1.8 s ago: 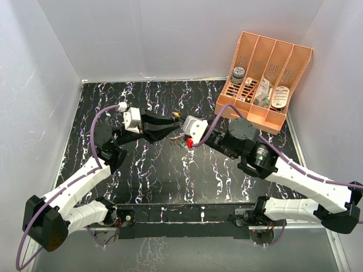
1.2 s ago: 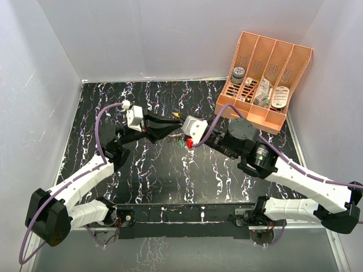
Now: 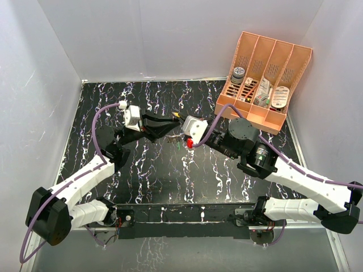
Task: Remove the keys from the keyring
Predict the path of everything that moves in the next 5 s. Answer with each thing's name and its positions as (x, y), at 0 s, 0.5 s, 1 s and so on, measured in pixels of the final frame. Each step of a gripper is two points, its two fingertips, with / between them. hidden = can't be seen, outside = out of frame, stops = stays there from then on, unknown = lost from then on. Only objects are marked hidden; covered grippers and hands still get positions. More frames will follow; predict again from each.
large metal keyring: (175, 129) (176, 129) (176, 128) (176, 127) (175, 125) (174, 124) (172, 123) (171, 122) (172, 124) (170, 126) (172, 128)
key with yellow tag: (176, 115) (177, 115) (179, 114) (181, 113) (180, 111) (183, 108) (183, 105) (182, 103) (182, 108) (181, 112) (183, 116)
robot's left gripper: (180, 120)/(180, 122) (181, 118)/(181, 120) (181, 119)/(181, 121) (180, 117)/(181, 119) (181, 115)/(182, 117) (182, 114)/(182, 116) (181, 113)/(182, 116) (180, 112)/(181, 114) (181, 116)/(181, 118) (180, 117)/(181, 120) (181, 120)/(181, 123)
robot's right gripper: (177, 116)/(178, 114) (177, 116)/(178, 114) (180, 115)/(182, 113) (181, 114)/(182, 112) (181, 111)/(182, 109) (183, 108)/(184, 106) (185, 106)/(186, 104) (184, 102)/(185, 100) (184, 107)/(185, 105) (182, 112)/(183, 110) (185, 115)/(186, 113)

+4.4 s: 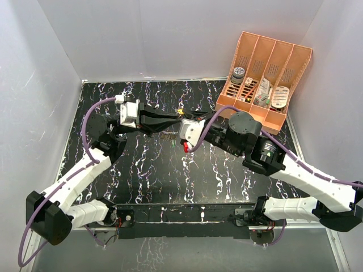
large metal keyring: (170, 126) (172, 127) (173, 129) (172, 131) (167, 128) (163, 122) (153, 115) (146, 113) stops
key with yellow tag: (180, 112) (182, 115) (182, 118) (180, 118) (178, 123) (184, 119) hidden hidden (197, 144) hidden (196, 143)
key with green tag: (173, 143) (174, 145) (174, 147) (174, 149) (169, 147) (168, 138) (158, 131) (151, 131) stops
robot's left gripper: (181, 117)/(181, 119) (181, 120)/(181, 123) (182, 122)/(182, 125) (181, 123)/(181, 126) (175, 117)/(175, 120) (164, 110)/(164, 113) (157, 99)/(158, 101) (143, 98)/(145, 98) stops
robot's right gripper: (182, 112)/(182, 110) (186, 115)/(186, 112) (183, 118)/(184, 116) (182, 120)/(182, 117) (177, 124)/(177, 122) (187, 120)/(188, 118) (201, 100)/(202, 98) (189, 128)/(191, 126) (189, 139)/(193, 134) (176, 143)/(182, 135) (157, 148)/(164, 138)

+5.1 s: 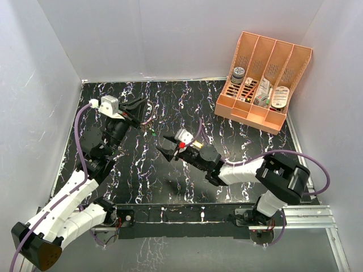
large metal keyring: (145, 113) (146, 113) (146, 113) (146, 115) (149, 124) (156, 134) (181, 142) hidden hidden hidden hidden
robot's left gripper: (144, 97)/(146, 98) (144, 97)/(145, 98) (145, 97)/(147, 98) (146, 97)/(147, 98) (133, 97)/(142, 99) (140, 100)/(149, 103) (147, 107)/(154, 111) (150, 113)/(161, 121) (153, 114)/(165, 124) (158, 114)/(172, 125) (155, 110)/(169, 119)
robot's right gripper: (156, 145)/(163, 135) (151, 137)/(159, 126) (148, 134)/(153, 126) (149, 130)/(151, 128) (158, 128)/(159, 127) (159, 124)/(160, 122) (170, 119)/(170, 118) (170, 113)/(172, 112) stops

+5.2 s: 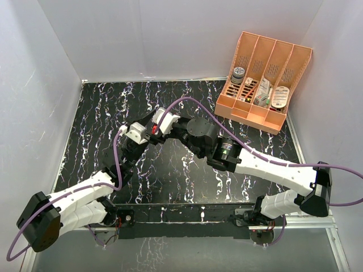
robot's left gripper: (156, 110)/(170, 119) (158, 110)/(171, 118) (159, 110)/(172, 118) (160, 112)/(169, 117) (161, 113)/(167, 116) (163, 114)/(166, 116) (163, 115)/(166, 116) (162, 115)/(164, 116) (159, 111)/(161, 112) (159, 108)/(162, 109) (152, 104)/(155, 105)

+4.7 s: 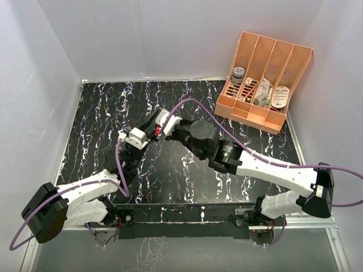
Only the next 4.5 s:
robot's left gripper: (159, 107)/(161, 108) (144, 102)/(147, 103) (143, 111)/(146, 112) (149, 128)/(151, 129) (152, 134)/(154, 134) (152, 132)/(155, 132) (140, 124)/(157, 125) (125, 122)/(145, 121) (105, 126)/(126, 121) (100, 130)/(121, 123)
robot's right gripper: (167, 116)/(168, 114) (169, 122)/(170, 121) (191, 106)/(193, 104) (182, 123)/(183, 122) (178, 121)/(179, 120) (176, 121)/(180, 119) (175, 118)/(182, 113) (195, 105)/(208, 100) (217, 113)/(240, 112) (229, 110)/(252, 114)

